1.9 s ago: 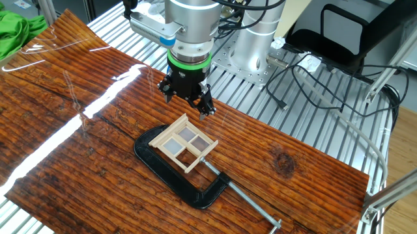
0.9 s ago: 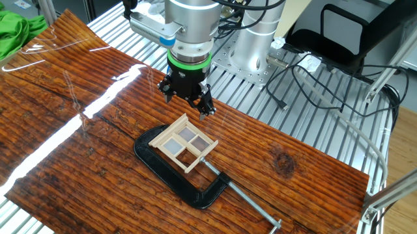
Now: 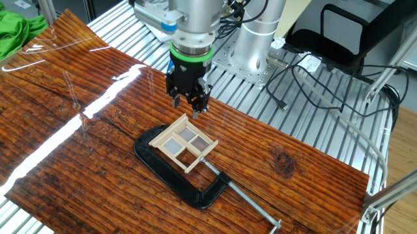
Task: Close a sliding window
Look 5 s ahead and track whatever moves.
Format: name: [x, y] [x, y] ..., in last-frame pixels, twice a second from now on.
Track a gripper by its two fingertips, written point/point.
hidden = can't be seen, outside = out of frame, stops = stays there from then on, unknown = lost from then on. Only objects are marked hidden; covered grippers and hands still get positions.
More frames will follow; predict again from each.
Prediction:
black two-finger gripper: [176, 108]/[194, 118] [181, 114]/[187, 117] [183, 116]/[187, 117] [182, 121]/[185, 122] [180, 126]/[183, 128] [176, 134]/[179, 136] [174, 140]/[176, 141] [172, 144]/[174, 145] stops

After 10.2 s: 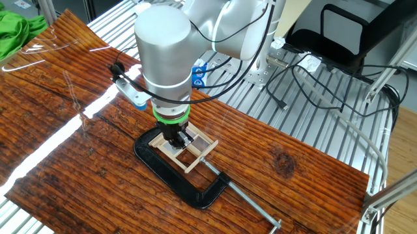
small wooden sliding window sash: [173, 147] [173, 147] [173, 147] [173, 147] [173, 147] [173, 148] [175, 149] [177, 150] [179, 151] [180, 152] [182, 153]
black two-finger gripper: [176, 148]/[179, 149] [176, 147]/[179, 148] [176, 147]/[179, 149] [177, 148]/[180, 149] [178, 149]/[180, 150] [179, 149]/[182, 150] [180, 150]/[183, 151] [183, 150]/[186, 151] [185, 152]/[188, 153] [187, 153]/[190, 155] [190, 155]/[192, 156]

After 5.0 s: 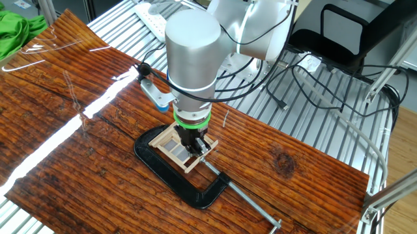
black two-finger gripper: [190, 155]/[192, 156] [190, 157]/[193, 158] [187, 154]/[190, 155] [179, 150]/[182, 151] [177, 146]/[179, 147] [174, 146]/[177, 148] [169, 148]/[172, 149] stops

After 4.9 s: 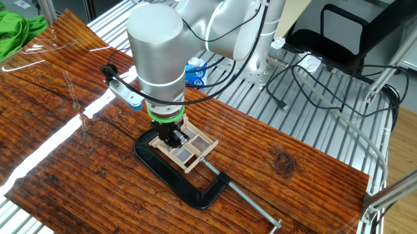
black two-finger gripper: [169, 148]/[172, 150] [169, 149]/[171, 150] [169, 149]/[171, 150] [169, 148]/[172, 149] [171, 144]/[173, 145] [171, 143]/[174, 144] [172, 144]/[175, 145] [174, 145]/[176, 146] [175, 147]/[178, 148] [177, 148]/[180, 149] [179, 148]/[181, 150]

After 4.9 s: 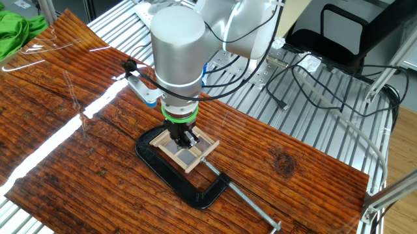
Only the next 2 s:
black two-finger gripper: [179, 148]/[181, 150] [178, 148]/[181, 149] [175, 147]/[178, 148] [173, 143]/[176, 144] [171, 139]/[174, 141]

